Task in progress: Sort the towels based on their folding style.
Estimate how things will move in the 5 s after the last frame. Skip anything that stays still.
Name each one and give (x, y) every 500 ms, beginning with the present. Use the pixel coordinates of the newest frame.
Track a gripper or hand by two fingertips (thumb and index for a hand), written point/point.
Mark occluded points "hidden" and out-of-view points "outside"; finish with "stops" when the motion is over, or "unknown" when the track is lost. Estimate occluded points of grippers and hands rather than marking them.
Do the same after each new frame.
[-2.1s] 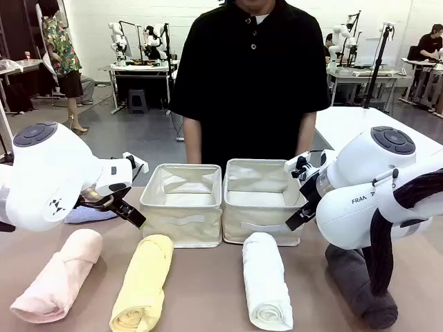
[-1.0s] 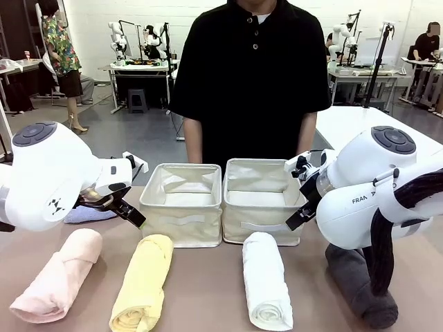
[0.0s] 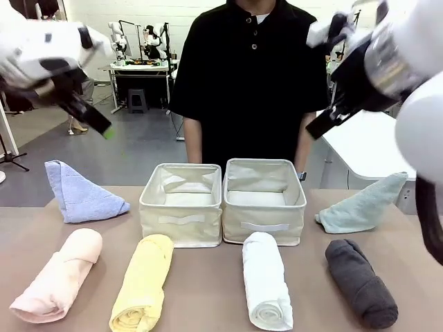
pink rolled towel: (60, 276) (60, 276) (60, 276) (60, 276) (60, 276) (59, 276) (59, 277) (75, 260) (158, 176) (214, 149) (233, 167)
hand on the left: outside outside outside outside outside (190, 147)/(186, 160) (131, 217)/(104, 226) (96, 255)/(55, 264) (156, 169)/(140, 187) (209, 137)/(206, 155) (227, 146)/(230, 158)
robot's left gripper: (113, 141)/(85, 122) (105, 126)/(76, 105) (102, 128)/(80, 115) (21, 95)/(20, 102) outside outside outside outside outside outside (32, 141)/(25, 127)
robot's right gripper: (343, 116)/(309, 139) (349, 105)/(313, 130) (349, 125)/(323, 139) (437, 105)/(441, 90) outside outside outside stops

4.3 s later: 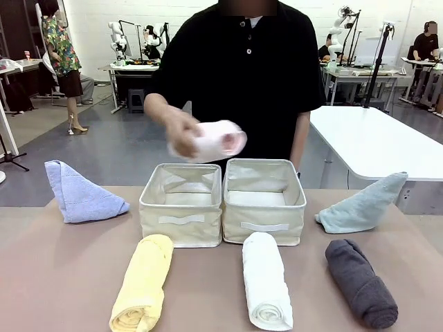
pink rolled towel: (207, 142) (226, 160) (244, 177) (259, 192) stops
blue triangle-folded towel: (82, 196) (82, 196) (82, 196) (82, 196) (82, 196) (82, 196) (82, 196) (82, 196) (82, 196) (82, 196) (72, 184)
hand on the left: (202, 133)/(196, 154) (220, 143)/(221, 157) (238, 152)/(245, 159) (253, 159)/(265, 162) outside outside outside outside outside (216, 133)/(216, 145) (193, 187)/(183, 201)
robot's left gripper: outside (15, 128)/(5, 119) (46, 164)/(41, 149) (48, 171)/(44, 156) (49, 171)/(45, 156) (53, 165)/(52, 150) (54, 170)/(53, 159) (55, 177)/(55, 167) (56, 179)/(55, 173) (55, 178)/(55, 175) (51, 169)/(51, 167)

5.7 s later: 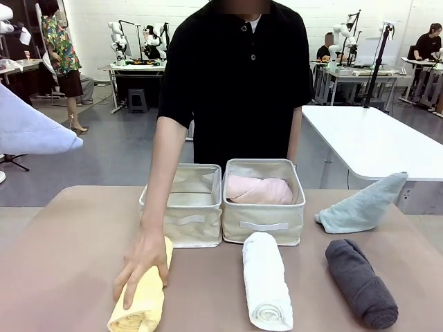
yellow rolled towel: (142, 286) (156, 246) (231, 182) (257, 191) (258, 201) stops
blue triangle-folded towel: (26, 126) (21, 126) (37, 120) (79, 110) (129, 116) (154, 127) (159, 131) (167, 137) (170, 155) (173, 173) (174, 186)
hand on the left: (165, 284)/(126, 308) (172, 237)/(138, 255) (235, 171)/(235, 190) (269, 183)/(282, 195) (254, 177)/(262, 186) (239, 151)/(236, 159) outside outside outside outside outside
robot's left gripper: outside outside outside (48, 74)/(51, 72) (111, 88)/(113, 87) (130, 101)/(132, 99) (131, 104)/(132, 102) (139, 111)/(139, 109) (146, 128)/(146, 125) (150, 146)/(150, 144) (149, 160)/(149, 157)

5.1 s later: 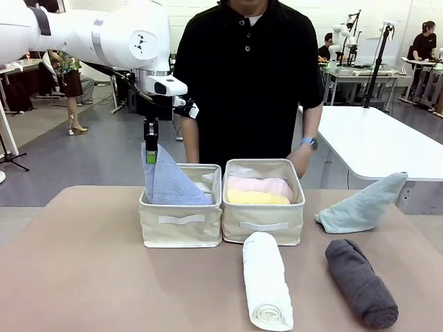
white rolled towel: (267, 282) (267, 282) (265, 247) (264, 212) (262, 187) (261, 203) (260, 212) stops
blue triangle-folded towel: (174, 189) (176, 203) (176, 205) stops
hand on the right: (284, 170)/(289, 183) (276, 185)/(289, 203) (274, 179)/(280, 195) (272, 173)/(271, 188) (269, 172)/(263, 186) (265, 189)/(261, 201) (263, 181)/(262, 192) outside outside outside outside
robot's left gripper: (151, 163)/(150, 161) (155, 179)/(155, 177) (154, 188)/(155, 186) (153, 192)/(154, 188) (152, 192)/(155, 183) (150, 177)/(154, 167) (114, 130)/(118, 118) (104, 136)/(107, 124) (108, 129)/(112, 118) (45, 69)/(62, 62) (3, 86)/(19, 82)

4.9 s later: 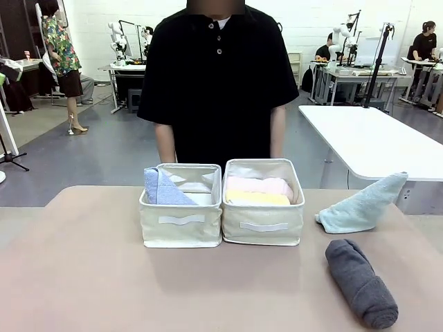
dark gray rolled towel: (361, 284) (361, 284) (361, 284) (361, 284) (361, 284) (295, 188) (259, 178) (258, 184) stops
hand on the right: outside outside (288, 146)/(284, 152) (327, 247)/(372, 259) (335, 278)/(383, 293) (289, 173)/(303, 198) (242, 166)/(252, 185) (241, 171)/(250, 186) (247, 140)/(244, 146) outside outside
robot's right gripper: outside outside outside outside/(436, 185) outside outside outside outside/(438, 121) (441, 129)/(415, 132) (441, 125)/(415, 130) (391, 128)/(388, 149)

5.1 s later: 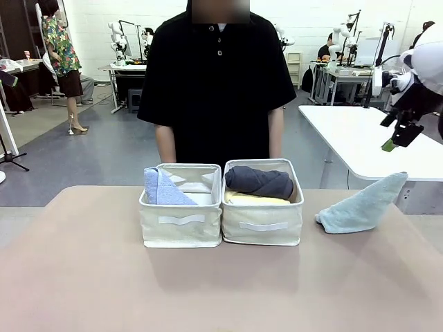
mint triangle-folded towel: (363, 207) (363, 207) (363, 207) (363, 207) (363, 207) (363, 207) (363, 207) (362, 208) (362, 207) (371, 175) (383, 131)
robot's right gripper: (385, 127)/(386, 150) (377, 127)/(381, 150) (384, 143)/(393, 165) (396, 155)/(406, 175) (381, 168)/(391, 186) (384, 174)/(394, 191) (380, 177)/(389, 191) (383, 185)/(388, 193) (384, 189)/(386, 192) (391, 161)/(394, 164) (425, 95)/(428, 99)

